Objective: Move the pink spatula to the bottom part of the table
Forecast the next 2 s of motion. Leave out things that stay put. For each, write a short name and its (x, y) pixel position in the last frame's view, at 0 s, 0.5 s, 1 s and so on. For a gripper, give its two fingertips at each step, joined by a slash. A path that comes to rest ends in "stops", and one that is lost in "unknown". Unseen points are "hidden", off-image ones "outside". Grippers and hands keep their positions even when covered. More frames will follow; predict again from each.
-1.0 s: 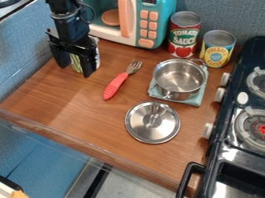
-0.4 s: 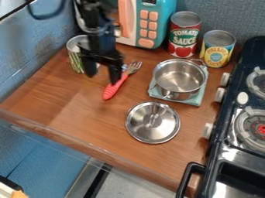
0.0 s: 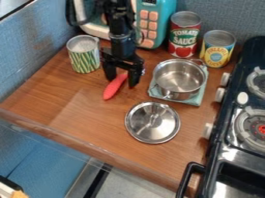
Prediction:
fork with pink handle: (121, 81) (120, 80) (112, 79) (93, 96) (87, 109)
black robot gripper: (111, 80)/(132, 87) (112, 81)/(125, 86) (104, 81)/(115, 86) (85, 98)/(96, 103) (76, 110)/(91, 118)

